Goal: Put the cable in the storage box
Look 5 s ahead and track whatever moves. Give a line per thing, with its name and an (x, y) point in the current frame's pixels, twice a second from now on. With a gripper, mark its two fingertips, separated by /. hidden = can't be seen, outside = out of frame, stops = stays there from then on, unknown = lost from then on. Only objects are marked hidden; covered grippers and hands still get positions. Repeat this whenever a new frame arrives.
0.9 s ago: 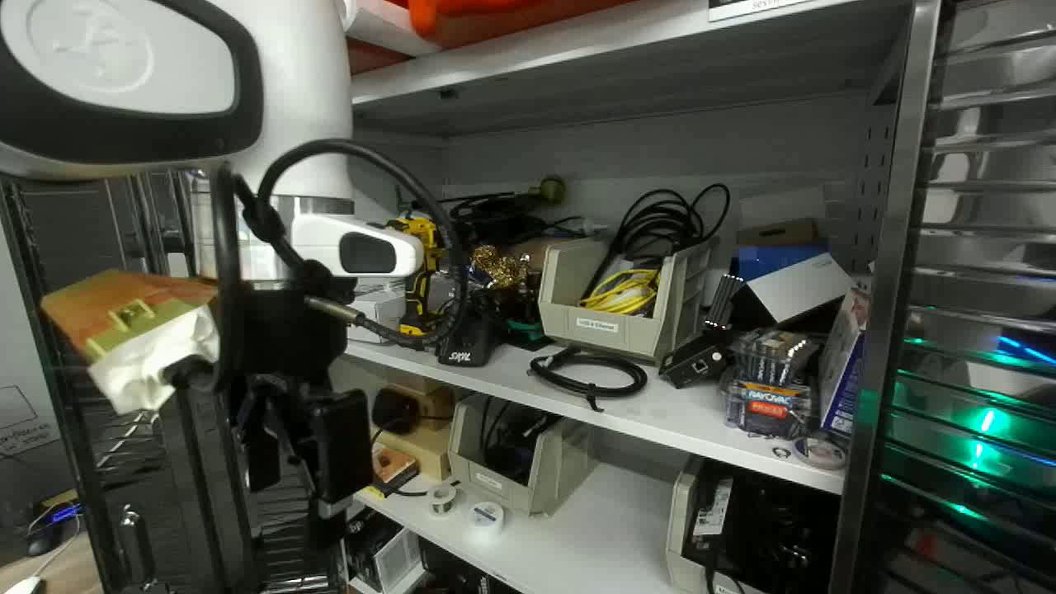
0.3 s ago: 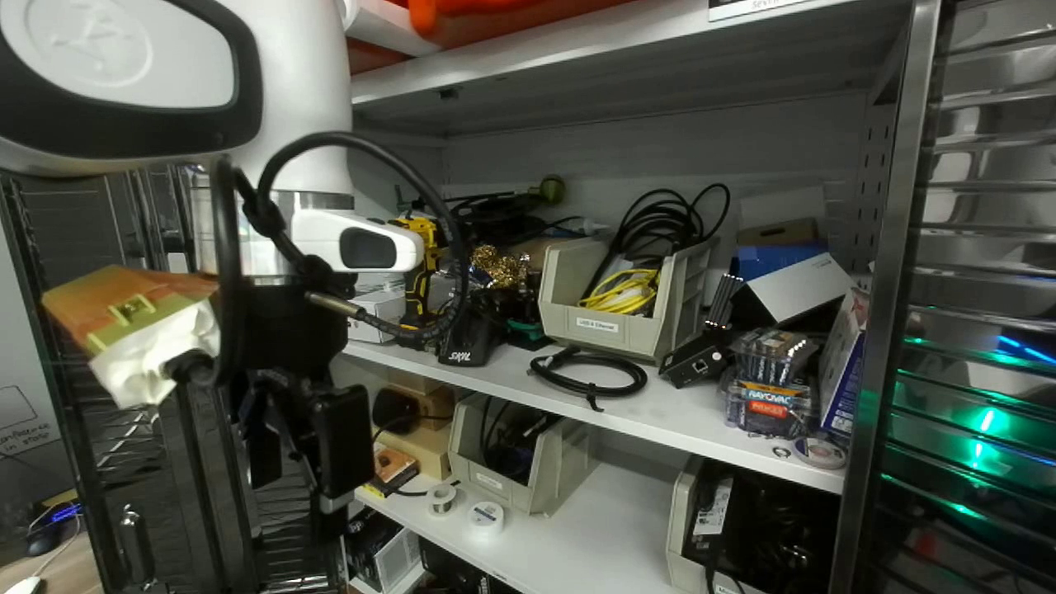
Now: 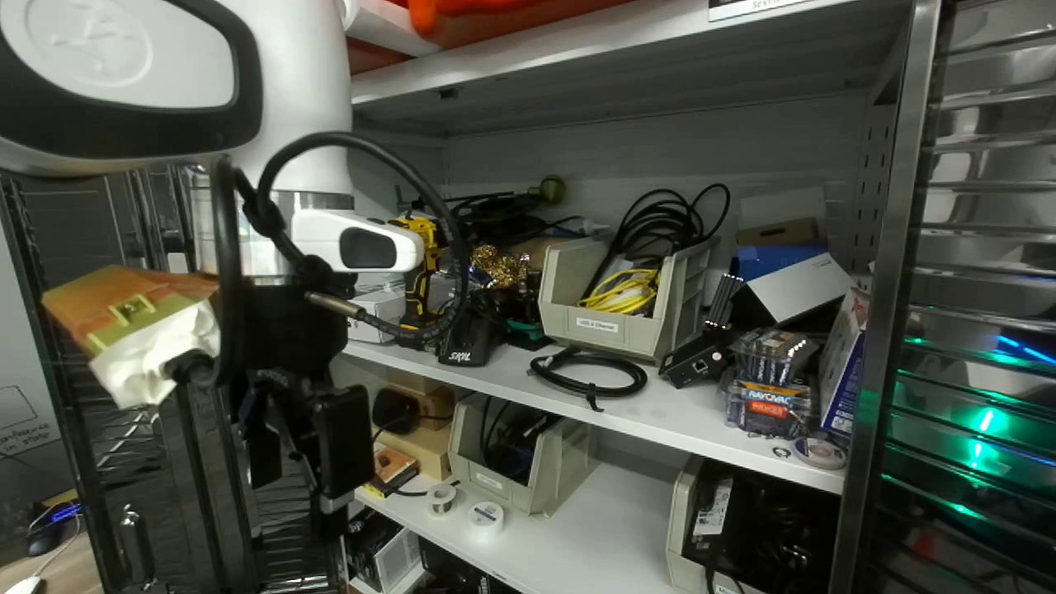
coiled black cable: (589, 375) (589, 375) (589, 375) (589, 375) (589, 375) (589, 375) (589, 375) (590, 376) (602, 380) (618, 383) (600, 377)
gripper: (332, 534)/(270, 484) (332, 534)/(270, 484) (333, 541)/(271, 491) (441, 518)/(363, 491) (519, 458)/(435, 459) (551, 382)/(480, 402) (574, 354)/(518, 381) (583, 371)/(538, 395) (570, 386)/(554, 394) (581, 384)/(574, 388) (555, 371)/(546, 374)

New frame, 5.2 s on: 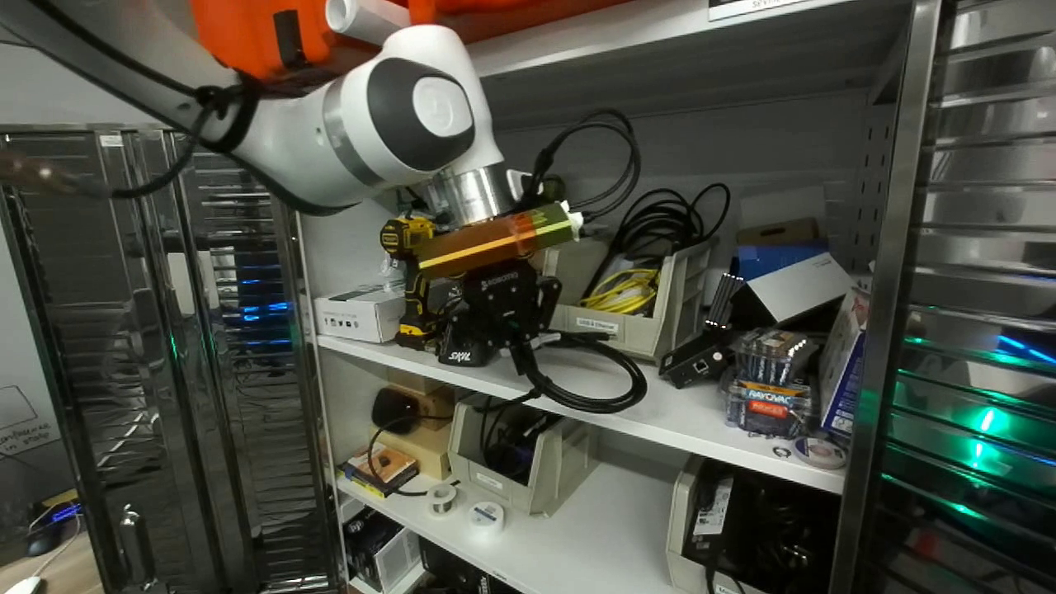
coiled black cable: (581, 373) (557, 384) (578, 304) (606, 213) (624, 202) (637, 237) (631, 265) stops
gripper: (534, 368)/(525, 371) (509, 387)/(501, 390) (529, 306)/(522, 310) (569, 219)/(563, 223) (594, 220)/(590, 224) (614, 250)/(609, 254) (630, 237)/(605, 255) (623, 211)/(581, 238) (631, 274)/(577, 296) (558, 386)/(485, 392) unknown

